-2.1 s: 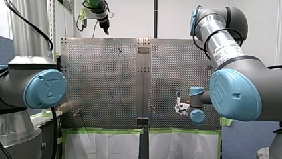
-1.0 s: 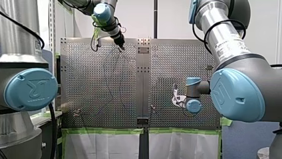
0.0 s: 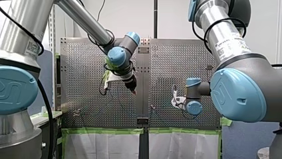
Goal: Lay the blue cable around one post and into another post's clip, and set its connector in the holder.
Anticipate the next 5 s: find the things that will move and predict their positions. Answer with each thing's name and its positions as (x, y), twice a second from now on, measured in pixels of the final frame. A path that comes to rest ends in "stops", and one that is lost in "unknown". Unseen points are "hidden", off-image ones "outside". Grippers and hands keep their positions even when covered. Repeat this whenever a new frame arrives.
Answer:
robot's left gripper: (134, 87) (130, 111) (122, 116) (126, 112) (130, 115) (131, 117) (136, 109) (138, 111) (141, 105) (140, 100) (143, 100)
robot's right gripper: (187, 100) (181, 97) (175, 97) (170, 97) (167, 97) (165, 97) (165, 97) (164, 97) (164, 97) (165, 97) (169, 100)

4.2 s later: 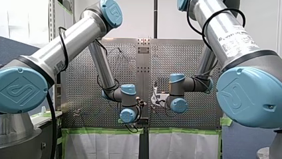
robot's left gripper: (141, 103) (140, 99) (144, 102) (146, 108) (147, 107) (149, 109) (151, 110) (149, 109) (146, 110) (144, 109) (141, 110)
robot's right gripper: (164, 97) (166, 97) (171, 104) (175, 109) (176, 117) (176, 117) (176, 115) stops

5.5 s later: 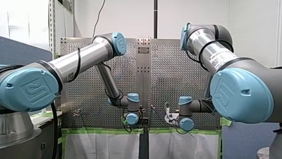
robot's left gripper: (141, 109) (141, 106) (141, 106) (143, 108) (141, 114) (139, 116) (138, 112) (143, 111) (144, 111) (145, 111) (146, 110)
robot's right gripper: (178, 114) (180, 115) (183, 114) stops

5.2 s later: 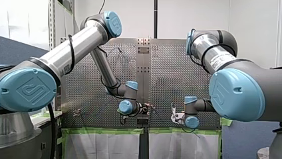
robot's left gripper: (147, 110) (147, 110) (147, 110) (150, 110) (155, 103) (139, 101) (130, 92) (120, 76) (111, 62) (112, 54) (113, 50)

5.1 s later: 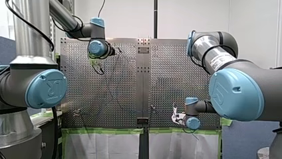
blue cable: (118, 99) (118, 99) (117, 99) (117, 99) (117, 98) (118, 98) (122, 96) (128, 93) (132, 90) (136, 88) (138, 87)
robot's left gripper: (113, 51) (111, 55) (110, 58) (110, 58) (111, 58) (112, 61) stops
robot's right gripper: (184, 116) (184, 116) (184, 116) (184, 116) (184, 117) (186, 116) (194, 111) (202, 102) (203, 90) (207, 76) (211, 68)

